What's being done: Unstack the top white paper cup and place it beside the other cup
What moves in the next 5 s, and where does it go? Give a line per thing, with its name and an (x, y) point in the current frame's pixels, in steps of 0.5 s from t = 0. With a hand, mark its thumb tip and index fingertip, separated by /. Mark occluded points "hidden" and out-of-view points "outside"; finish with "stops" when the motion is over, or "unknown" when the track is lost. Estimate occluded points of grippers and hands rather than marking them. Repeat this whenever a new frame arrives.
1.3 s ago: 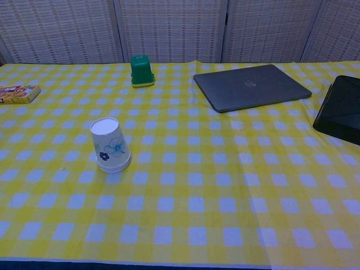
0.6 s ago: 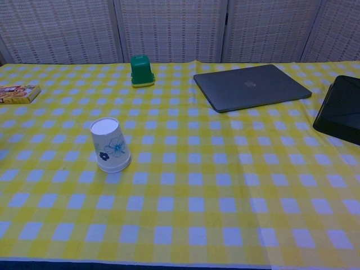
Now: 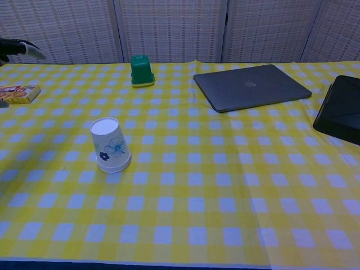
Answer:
white paper cup with blue flowers: (110, 144) (110, 144) (110, 144) (110, 144) (110, 144) (110, 144) (110, 144) (110, 143) (106, 135) (100, 120) (77, 103)
five-fingered robot hand: (8, 105)/(45, 58) (33, 123)/(72, 83) (50, 133)/(87, 96) (67, 139)/(100, 107) (84, 144)/(115, 116) (92, 140)/(117, 117) (96, 137)/(117, 118) (98, 135)/(117, 118) (94, 128)/(113, 109) (86, 112)/(107, 92) (61, 94)/(83, 74)

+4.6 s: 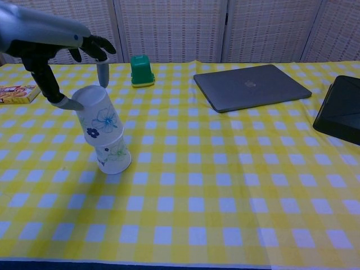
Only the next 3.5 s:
white paper cup with blue flowers: (98, 116) (70, 99) (55, 116) (50, 134) (54, 143) (58, 148) (63, 149) (64, 148)
five-fingered robot hand: (83, 107)/(105, 87) (53, 89)/(75, 69) (36, 108)/(57, 88) (33, 127)/(52, 108) (37, 137)/(56, 117) (41, 143)/(59, 123) (42, 138)/(70, 97) (8, 84)/(20, 40)

